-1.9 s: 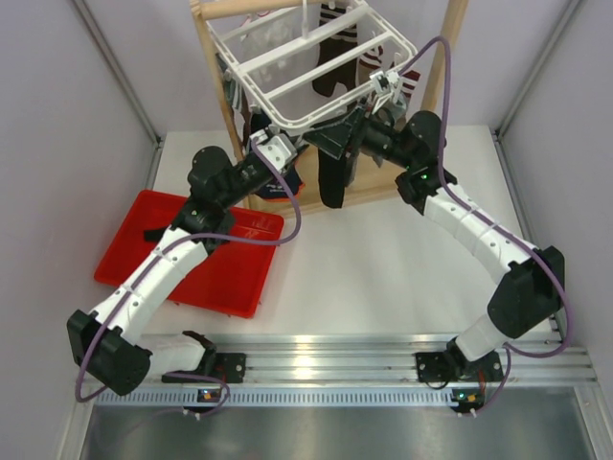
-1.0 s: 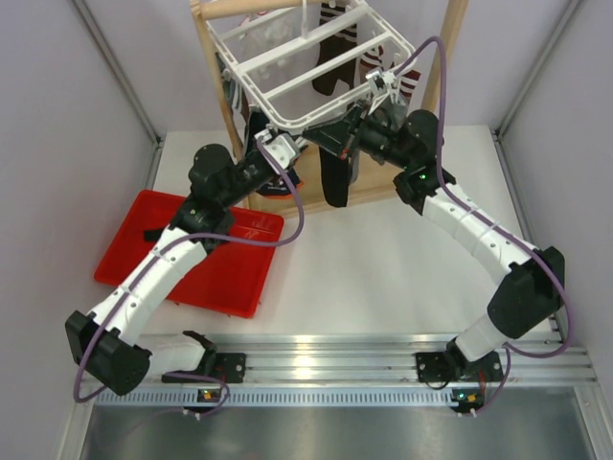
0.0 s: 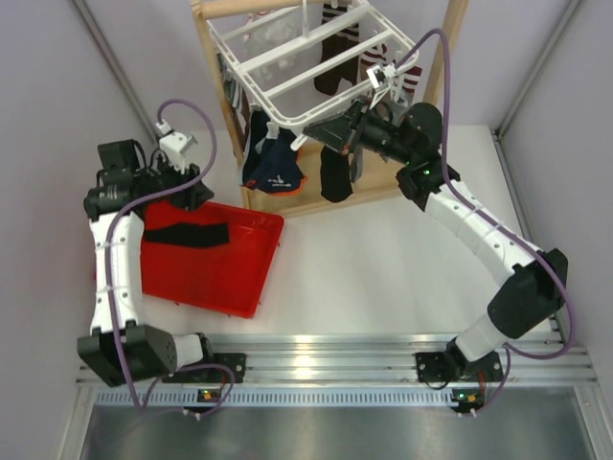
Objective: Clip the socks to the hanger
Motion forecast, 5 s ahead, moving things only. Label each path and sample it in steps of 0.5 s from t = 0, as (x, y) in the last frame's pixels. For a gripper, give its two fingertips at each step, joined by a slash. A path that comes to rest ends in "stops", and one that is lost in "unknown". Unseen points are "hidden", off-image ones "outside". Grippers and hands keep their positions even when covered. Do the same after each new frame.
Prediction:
black sock: (187, 235) (187, 235) (187, 235) (189, 235) (212, 243) (243, 244) (275, 212) (294, 192) stops
robot's left gripper: (201, 185)/(214, 194) (218, 235)/(222, 246) (219, 228)/(223, 239) (225, 235)/(226, 238) (224, 239)/(224, 239) (251, 222)/(251, 222) (299, 182)/(299, 182) (292, 160)/(292, 160) (295, 167)/(295, 167) (300, 167)/(300, 167) (301, 162)/(301, 162)

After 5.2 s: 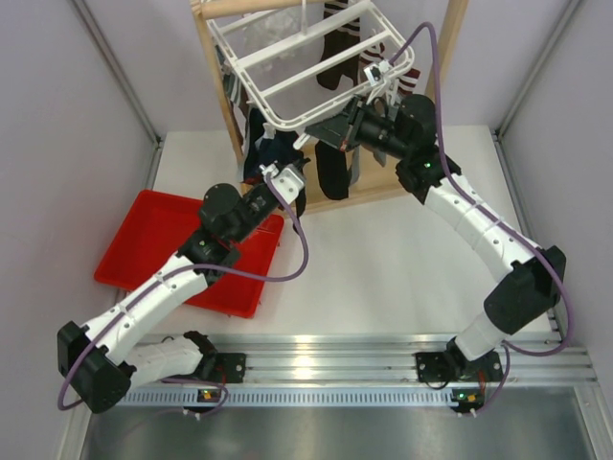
black sock: (300, 193) (304, 190) (307, 186) (307, 185) (305, 189) (298, 196) (287, 208) (237, 246) (238, 263) stops
robot's left gripper: (303, 162)/(303, 162) (307, 160)/(307, 160) (308, 153)/(308, 153) (308, 152)/(308, 152) (306, 156)/(306, 156) (300, 165)/(300, 165) (278, 174)/(278, 174) (239, 208)/(242, 210) (274, 153)/(290, 170) (291, 141)/(307, 154) (293, 135)/(305, 145)

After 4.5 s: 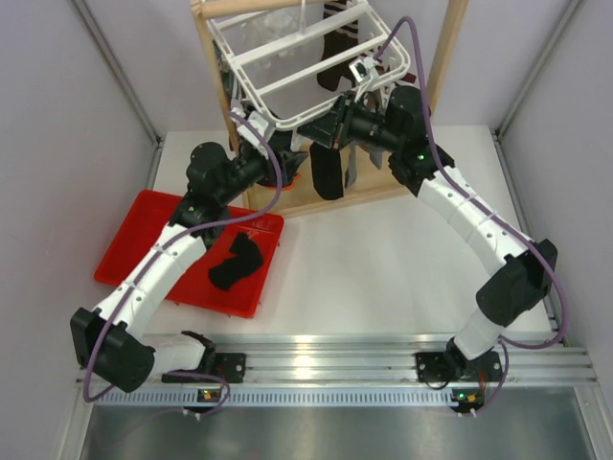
robot's left gripper: (291, 139)/(307, 153) (292, 134)/(306, 145) (288, 133)/(308, 150) (292, 131)/(305, 144) (300, 134)/(304, 138) (299, 134)/(304, 138) (298, 134)/(303, 138) (301, 133)/(305, 137) (302, 131)/(307, 136) (300, 130)/(308, 137) (272, 161)/(289, 182)
robot's right gripper: (298, 128)/(300, 127) (298, 128)/(299, 128) (298, 127)/(298, 127) (298, 128)/(299, 128) (298, 127)/(305, 124) (309, 123)/(316, 123) (304, 126)/(310, 127) (302, 128)/(307, 129) (300, 126)/(304, 126) stops

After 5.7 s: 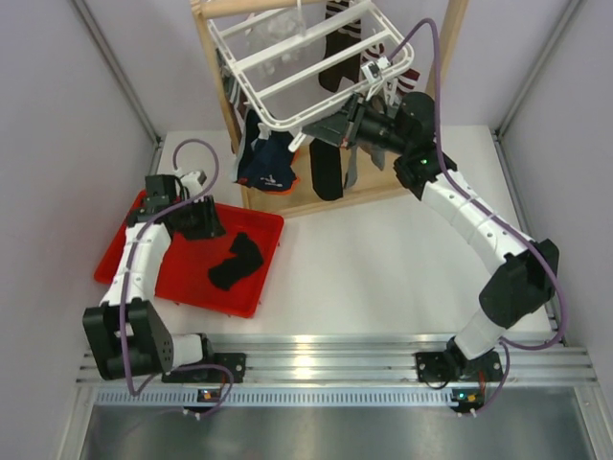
black sock: (238, 263) (238, 263) (238, 263) (239, 262) (235, 262) (229, 262) (226, 262) (226, 262) (225, 262) (226, 231) (270, 224)
robot's left gripper: (215, 234)/(226, 233) (223, 251)/(234, 244) (228, 250)/(236, 244) (234, 247)/(240, 242) (233, 242)/(233, 242) (202, 242)/(202, 242) (193, 245)/(207, 244) (198, 257)/(211, 254) (207, 251)/(208, 250) (219, 215)/(219, 215) (277, 227)/(277, 227)

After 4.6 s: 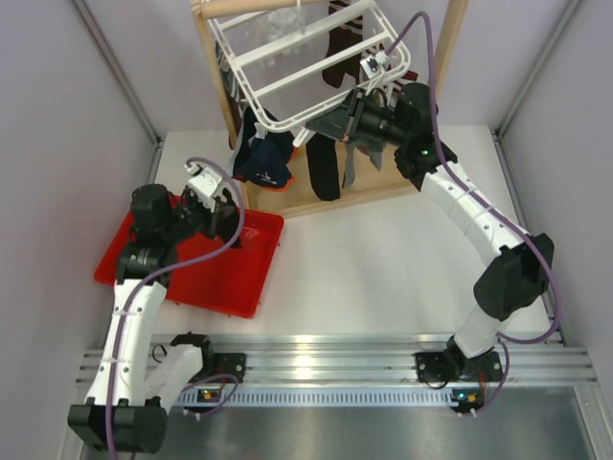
black sock: (227, 220) (286, 225) (322, 217) (314, 201) (303, 189) (305, 188) (303, 186) (298, 184) (296, 183) (303, 182) (304, 185)
white clip hanger: (305, 53) (305, 53) (305, 53) (306, 52) (307, 51) (311, 48) (315, 46) (316, 45) (317, 45) (316, 46) (313, 49)
robot's left gripper: (232, 207)/(232, 207) (288, 229)/(288, 229) (306, 182)/(306, 182) (298, 168)/(298, 168) (292, 161)/(292, 161) (298, 156)/(298, 156) (296, 155)/(296, 155) (300, 156)/(300, 156) (293, 152)/(293, 152) (301, 152)/(301, 152) (296, 171)/(296, 171)

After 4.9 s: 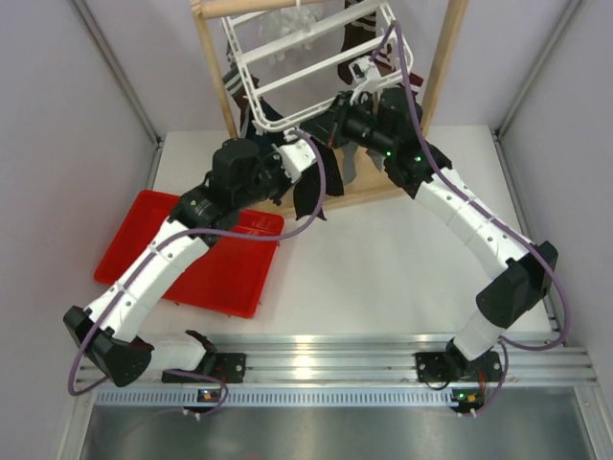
black sock: (306, 184) (289, 192) (303, 188) (292, 180) (297, 185) (294, 182) (289, 182) (290, 178) (297, 185) (304, 176) (300, 182)
white clip hanger: (313, 49) (308, 54) (307, 54) (307, 53) (307, 53) (307, 53) (307, 53) (304, 54) (302, 55) (309, 53) (303, 55)
robot's left gripper: (299, 172)/(299, 172) (290, 170)/(290, 170) (290, 160)/(290, 160) (287, 156)/(287, 156) (286, 155)/(286, 155) (284, 151)/(284, 151) (282, 145)/(282, 145) (283, 145)/(283, 145) (279, 140)/(287, 157) (262, 169)/(281, 199) (234, 200)/(262, 215)
robot's right gripper: (304, 122)/(304, 122) (297, 119)/(297, 119) (297, 123)/(297, 123) (298, 125)/(298, 125) (298, 125)/(298, 125) (297, 127)/(297, 127) (298, 128)/(298, 128) (296, 132)/(299, 128) (295, 135)/(299, 129) (310, 154)/(321, 137) (346, 222)/(362, 199)

